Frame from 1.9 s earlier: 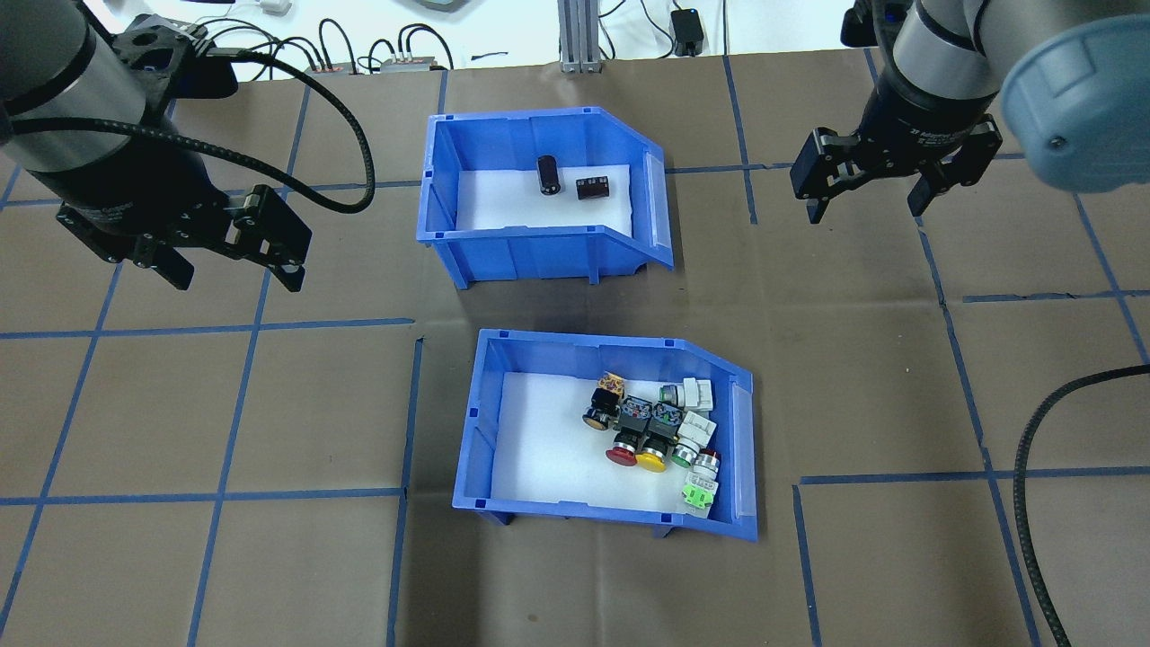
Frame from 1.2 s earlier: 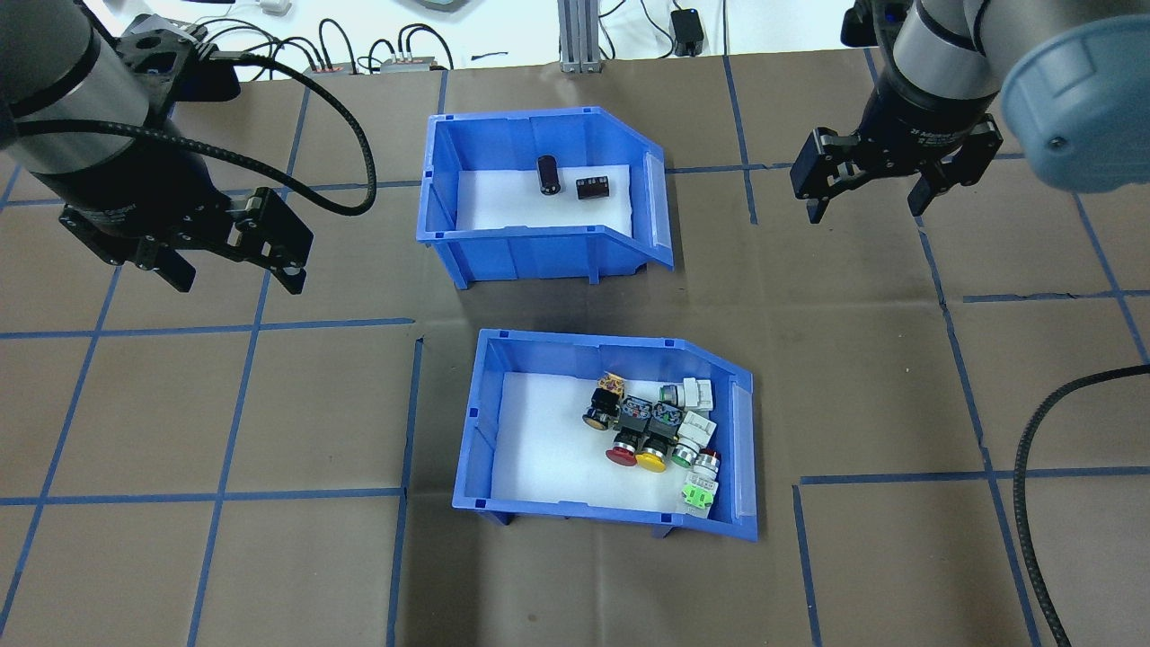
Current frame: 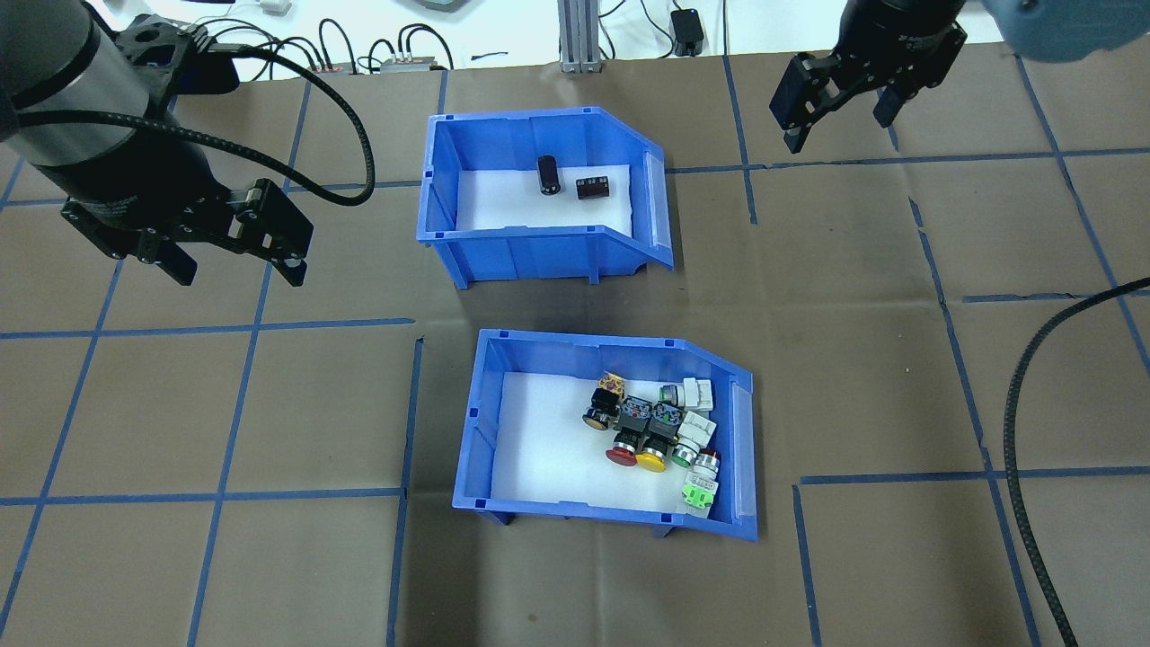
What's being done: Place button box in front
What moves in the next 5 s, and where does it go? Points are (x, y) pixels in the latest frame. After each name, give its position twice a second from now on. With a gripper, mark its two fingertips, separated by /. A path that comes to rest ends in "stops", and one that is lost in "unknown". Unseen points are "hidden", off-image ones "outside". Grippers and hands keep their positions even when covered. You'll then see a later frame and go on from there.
robot's left gripper: (195, 275)/(297, 276) (233, 306)/(334, 305) (317, 361)/(414, 361) (376, 382)/(463, 381) (415, 418)/(502, 394) (467, 502)/(537, 442) (496, 556)/(535, 473) (532, 562)/(554, 478) (546, 552)/(561, 474) (562, 511)/(565, 494) (567, 487)/(567, 487)
robot's right gripper: (792, 144)/(875, 120) (747, 112)/(806, 67) (677, 87)/(712, 31) (619, 93)/(637, 36) (539, 162)/(545, 108) (489, 232)/(497, 178) (490, 270)/(501, 217) (502, 288)/(512, 232) (505, 282)/(514, 225) (514, 264)/(516, 249) (523, 240)/(523, 240)

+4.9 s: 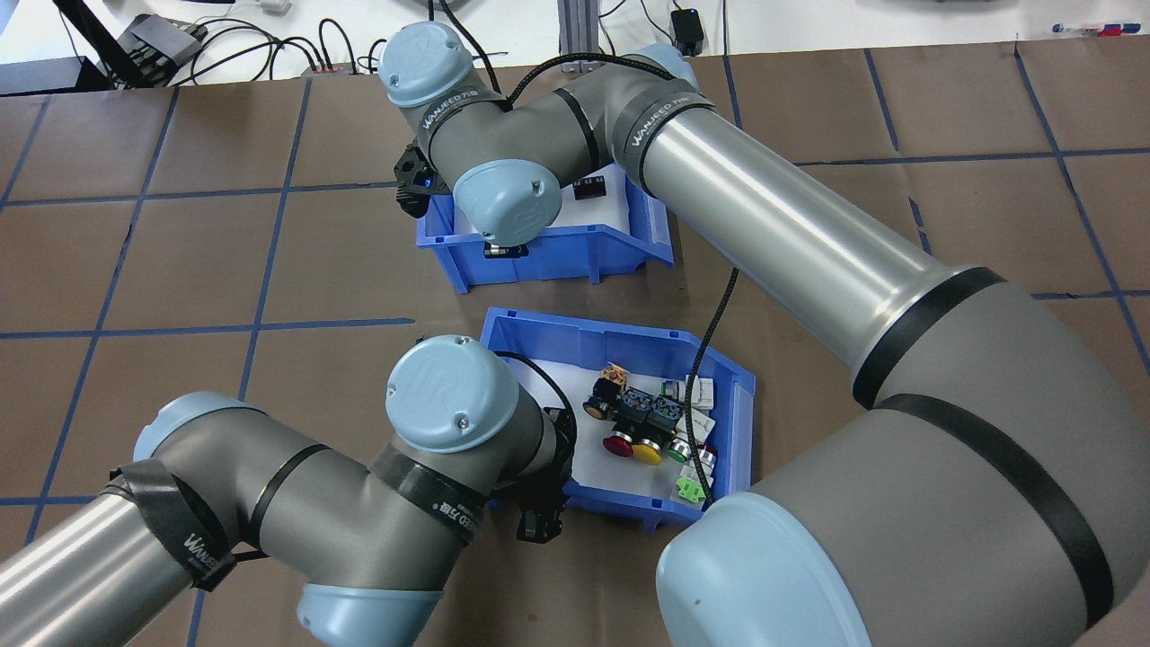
blue bin with push buttons: (609, 421) (577, 405) (464, 391) (372, 331) (358, 244) (438, 182) (531, 142) (579, 156) (583, 169) stops
blue bin with black capacitors: (544, 199) (563, 167) (660, 118) (794, 111) (915, 139) (971, 181) (995, 217) (995, 219) (995, 223) (970, 244) (894, 292)
robot's left gripper: (566, 490)/(566, 490) (528, 474)/(528, 474) (397, 475)/(397, 475) (280, 410)/(280, 410) (286, 294)/(286, 294) (407, 225)/(407, 225) (509, 193)/(509, 185) (563, 203)/(562, 166) (579, 215)/(583, 167) (530, 200)/(551, 136) (375, 227)/(453, 174)
robot's right gripper: (522, 242)/(522, 242) (542, 209)/(542, 209) (643, 148)/(643, 148) (795, 132)/(795, 132) (940, 170)/(940, 170) (1015, 241)/(1014, 240) (1027, 271)/(1027, 270) (1027, 273)/(1026, 271) (1026, 275)/(1026, 273) (1007, 300)/(1006, 297) (901, 343)/(900, 340)

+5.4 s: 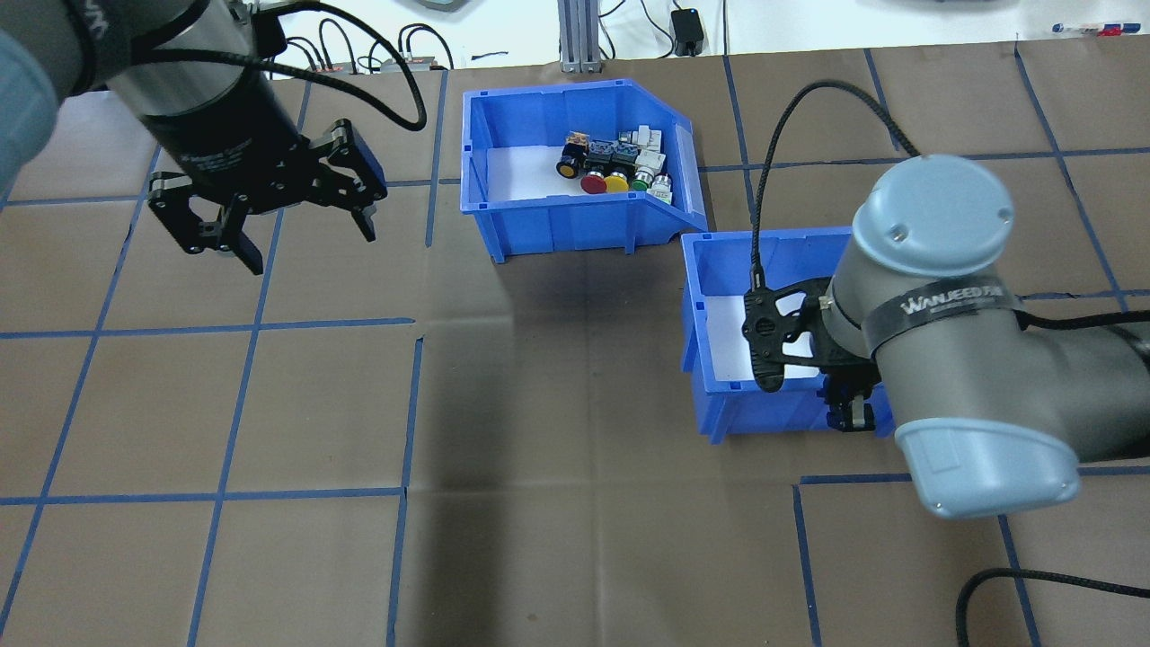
blue bin with black capacitors: (827, 332) (754, 356) (686, 370) (662, 375) (656, 381) stops
robot's left gripper: (266, 263)/(368, 235) (231, 322)/(332, 331) (218, 333)/(321, 340) (202, 334)/(308, 340) (200, 334)/(306, 339) stops
robot's right gripper: (827, 392)/(826, 390) (749, 432)/(749, 429) (679, 445)/(679, 443) (642, 452)/(642, 449) (643, 458)/(643, 448) (640, 496)/(640, 414) (639, 485)/(639, 402) (663, 431)/(672, 345) (734, 313)/(773, 237) (790, 211)/(867, 168) (788, 172)/(879, 161)

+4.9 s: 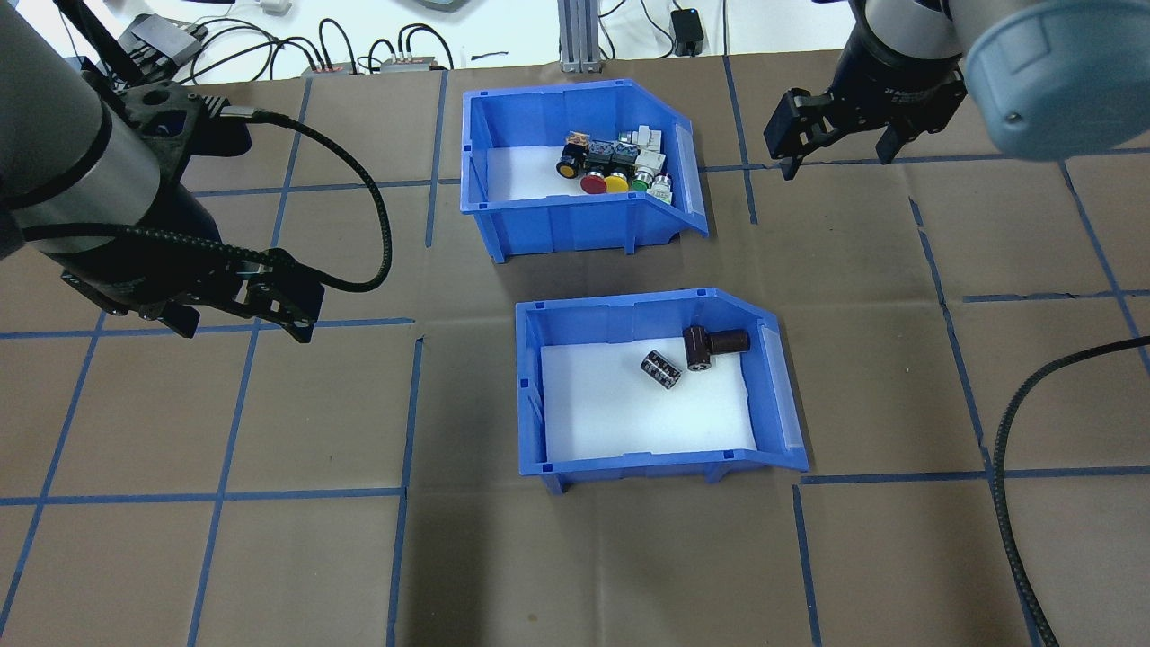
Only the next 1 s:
robot's right gripper: (788, 172)/(879, 158) (803, 177)/(896, 175) (814, 176)/(908, 176)

